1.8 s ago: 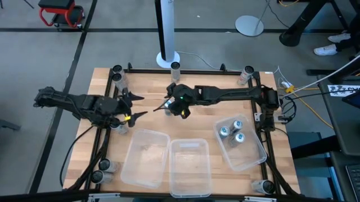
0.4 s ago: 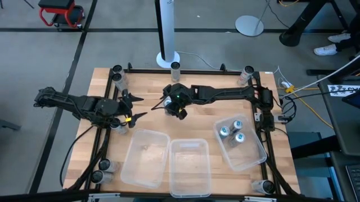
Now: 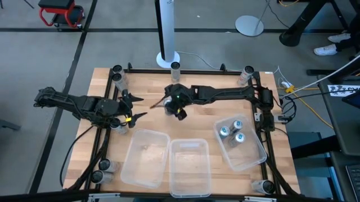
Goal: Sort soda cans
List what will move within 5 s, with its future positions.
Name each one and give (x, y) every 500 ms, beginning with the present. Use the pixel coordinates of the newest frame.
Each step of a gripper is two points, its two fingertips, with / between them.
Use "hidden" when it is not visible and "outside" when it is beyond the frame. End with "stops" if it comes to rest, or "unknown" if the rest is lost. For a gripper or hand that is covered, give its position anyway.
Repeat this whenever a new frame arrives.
small silver can with blue top: (169, 108) (169, 108) (169, 108) (176, 105) (198, 112) (218, 125) hidden hidden hidden hidden hidden
robot's right gripper: (167, 109)/(162, 98) (169, 110)/(164, 98) (168, 111)/(164, 102) (174, 109)/(170, 101) (196, 114)/(192, 104) (220, 131)/(216, 120) (231, 140)/(227, 129) (229, 146)/(225, 136) (227, 147)/(223, 138) (228, 147)/(223, 137) (234, 145)/(228, 133)

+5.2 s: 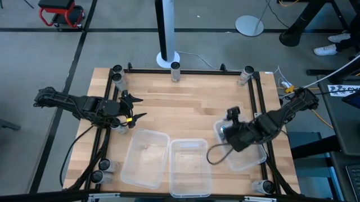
tall silver can with red band: (245, 76) (245, 76) (245, 76) (245, 76) hidden hidden (245, 76) (245, 76) (245, 76) (245, 76) (232, 76)
robot's right gripper: (227, 133)/(224, 121) (220, 110)/(218, 98) (225, 91)/(222, 79) (238, 79)/(236, 64) (240, 73)/(241, 58) (248, 76)/(249, 62) (246, 76)/(248, 63) (245, 77)/(247, 65) (247, 80)/(248, 69) (248, 79)/(247, 71) (237, 74)/(234, 66)

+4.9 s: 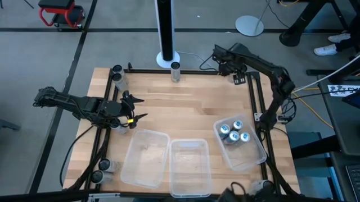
tall silver can with red band: (237, 75) (212, 83) (202, 109) (201, 135) (191, 155) (187, 154) (183, 152) (180, 150) (181, 149) (181, 149) (180, 146)
robot's right gripper: (240, 75)/(238, 67) (220, 81)/(216, 73) (212, 107)/(206, 99) (211, 131)/(204, 124) (199, 150)/(191, 145) (191, 149)/(182, 146) (190, 147)/(180, 144) (187, 148)/(176, 143) (188, 146)/(176, 141) (196, 152)/(185, 144) (194, 148)/(184, 140)

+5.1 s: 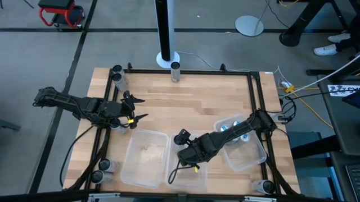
tall silver can with red band: (179, 145) (180, 149) (181, 148) (182, 148) (182, 142) (182, 133) stops
clear plastic bin: (187, 162) (187, 164) (188, 164) (189, 163) (190, 154) (191, 145) (191, 142) stops
robot's right gripper: (195, 148)/(184, 140) (198, 151)/(187, 142) (198, 154)/(188, 144) (197, 151)/(187, 142) (196, 137)/(187, 128) (195, 129)/(186, 120) (198, 143)/(188, 132) (208, 164)/(198, 152) (223, 188)/(216, 172) outside/(240, 186) (250, 201)/(247, 184)

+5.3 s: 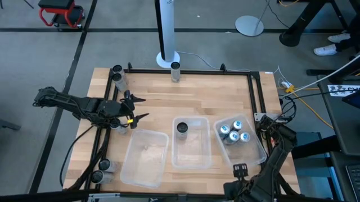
tall silver can with blue band: hidden hidden hidden hidden hidden hidden hidden (214, 181) (197, 162) (190, 147) (193, 138)
robot's right gripper: (242, 194)/(238, 178) (251, 197)/(245, 178) (255, 197)/(250, 179) (261, 198)/(255, 180) (271, 198)/(264, 180) (268, 194)/(264, 183) (249, 191)/(244, 181) (225, 185)/(220, 175) (211, 170)/(205, 161) (198, 138)/(191, 132) (202, 135)/(194, 132)

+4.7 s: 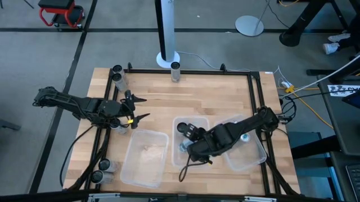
tall silver can with blue band: (190, 141) (195, 135) (201, 129) (200, 129) (199, 129) (197, 130) (199, 130) (198, 131) hidden hidden hidden
robot's left gripper: (147, 101)/(150, 113) (149, 102)/(152, 114) (149, 102)/(152, 114) (150, 103)/(152, 115) (150, 103)/(152, 115) (150, 103)/(152, 115) (150, 103)/(152, 115) (150, 103)/(152, 115) (149, 103)/(152, 115) (150, 103)/(153, 115) (147, 89)/(153, 100)
robot's right gripper: (200, 140)/(192, 135) (203, 131)/(194, 130) (207, 128)/(198, 128) (205, 129)/(194, 128) (205, 128)/(194, 128) (202, 130)/(192, 129) (204, 131)/(193, 129) (205, 132)/(193, 130) (204, 133)/(190, 130) (206, 137)/(193, 131) (223, 108)/(215, 101)

